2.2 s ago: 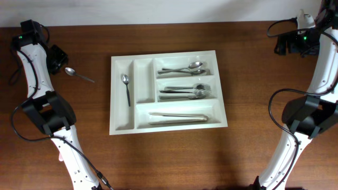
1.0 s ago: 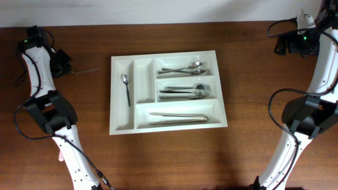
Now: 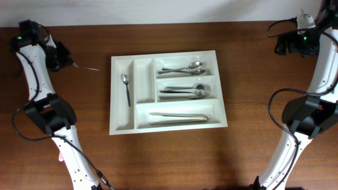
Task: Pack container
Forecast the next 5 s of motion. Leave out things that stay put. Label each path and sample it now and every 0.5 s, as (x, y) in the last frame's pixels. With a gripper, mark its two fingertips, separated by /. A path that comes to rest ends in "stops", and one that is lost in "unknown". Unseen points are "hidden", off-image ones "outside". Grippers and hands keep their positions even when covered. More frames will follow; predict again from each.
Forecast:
small metal teaspoon: (83, 66) (95, 66) (115, 66) (125, 70) (125, 79) (121, 87) (124, 92) stops
robot's left gripper: (73, 60)/(73, 60) (74, 56)/(74, 56) (115, 51)/(115, 51) (129, 55)/(129, 55) (125, 65)/(125, 65) (122, 76)/(122, 76) (120, 76)/(123, 77) (100, 47)/(115, 50) (59, 44)/(78, 43) (53, 92)/(72, 88) (49, 125)/(68, 120)

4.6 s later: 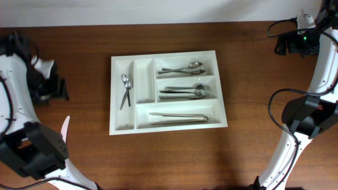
robot's left gripper: (51, 105)/(70, 100) (47, 125)/(68, 121) (44, 123)/(64, 121) (52, 131)/(71, 127) (16, 125)/(50, 119) (29, 138)/(60, 131) (36, 139)/(64, 131) (46, 147)/(71, 137) (43, 140)/(68, 137) (49, 139)/(74, 138) (50, 141)/(74, 137)

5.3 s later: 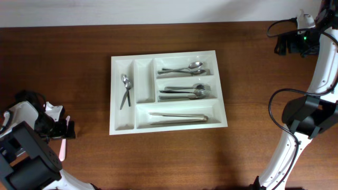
pink plastic knife: (64, 139) (64, 139) (64, 139) (63, 139) (63, 135) (65, 121) (80, 90) (116, 75) (136, 74) (139, 79) (140, 80)
robot's left gripper: (51, 142)/(75, 138) (50, 141)/(75, 137) (52, 143)/(76, 139) (60, 141)/(68, 139) (63, 140)/(65, 140) (65, 123)/(67, 122) (80, 90)/(82, 90) (125, 69)/(127, 68) (136, 72)/(137, 71) (138, 76)/(140, 76) (139, 80)/(141, 80)

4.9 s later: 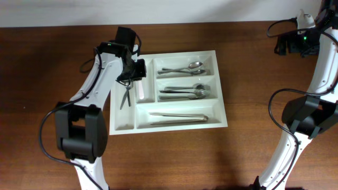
robot's left gripper: (139, 78)/(141, 77) (140, 82)/(142, 82) (138, 80)/(145, 79) (121, 50)/(147, 50) (79, 42)/(113, 46) (48, 83)/(91, 87) (54, 139)/(94, 139) (90, 146)/(118, 139) (83, 119)/(114, 118) (98, 125)/(125, 129) (93, 120)/(121, 123)

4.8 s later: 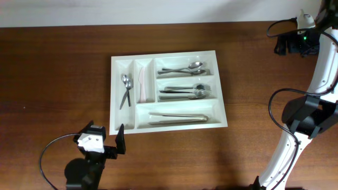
robot's left gripper: (93, 122)/(121, 124) (88, 118)/(117, 120) (91, 122)/(119, 124) (84, 123)/(113, 123) stops
robot's right gripper: (275, 51)/(300, 51) (275, 51)/(300, 51) (275, 51)/(300, 51) (275, 51)/(300, 51) (275, 51)/(300, 51) (275, 51)/(300, 51) (275, 51)/(300, 51) (281, 32)/(309, 29) (280, 18)/(316, 10) (260, 72)/(299, 60) (239, 109)/(274, 95)

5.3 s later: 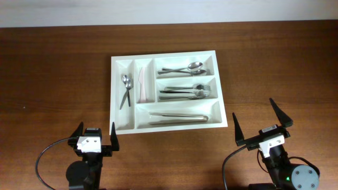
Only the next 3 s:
robot's right gripper: (235, 113)/(268, 99) (234, 118)/(268, 106) (228, 119)/(258, 107) (223, 124)/(249, 112) (228, 120)/(255, 113) stops

